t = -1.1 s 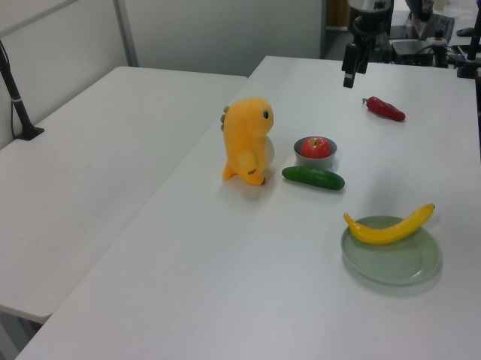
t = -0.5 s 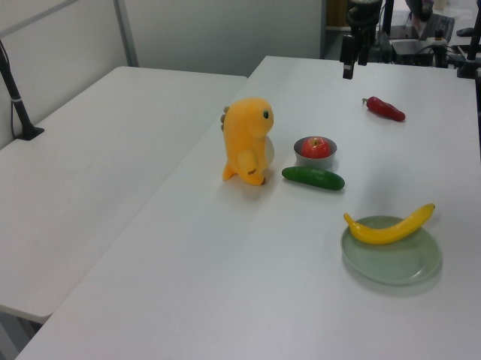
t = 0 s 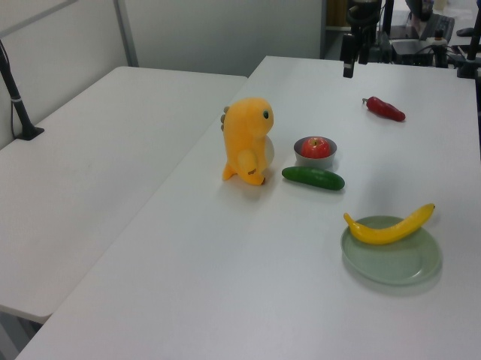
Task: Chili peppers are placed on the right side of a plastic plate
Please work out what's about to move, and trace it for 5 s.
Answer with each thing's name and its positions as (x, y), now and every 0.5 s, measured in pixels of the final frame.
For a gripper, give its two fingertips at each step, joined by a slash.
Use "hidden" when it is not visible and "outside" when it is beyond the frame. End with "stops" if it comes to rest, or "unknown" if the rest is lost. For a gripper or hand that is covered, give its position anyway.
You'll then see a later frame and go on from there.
red chili pepper: (384, 109) (384, 109) (384, 109) (384, 109) (384, 109) (385, 109) (385, 108) (376, 109) (366, 118) (375, 134) (392, 161)
gripper: (361, 65)/(347, 78) (372, 56)/(356, 69) (388, 56)/(367, 66) (392, 64)/(372, 74) (392, 88)/(373, 100) (389, 100)/(371, 112) (384, 107)/(376, 113) (372, 106)/(364, 112) (359, 114)/(353, 121) (366, 132)/(362, 141) (386, 163)/(385, 172)

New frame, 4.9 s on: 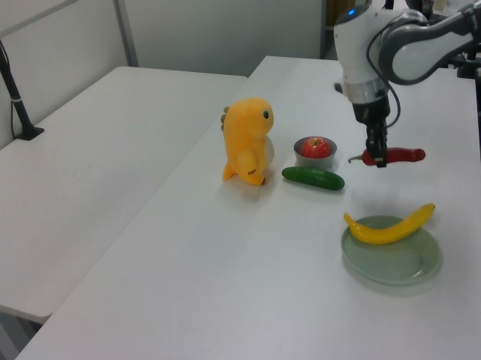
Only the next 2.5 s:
red chili pepper: (390, 156) (399, 180) (397, 193) (393, 205) stops
gripper: (382, 156)/(380, 165) (392, 182)/(392, 192) (392, 197)/(393, 207) (386, 190)/(386, 209) (365, 159)/(356, 180) (343, 93)/(326, 108)

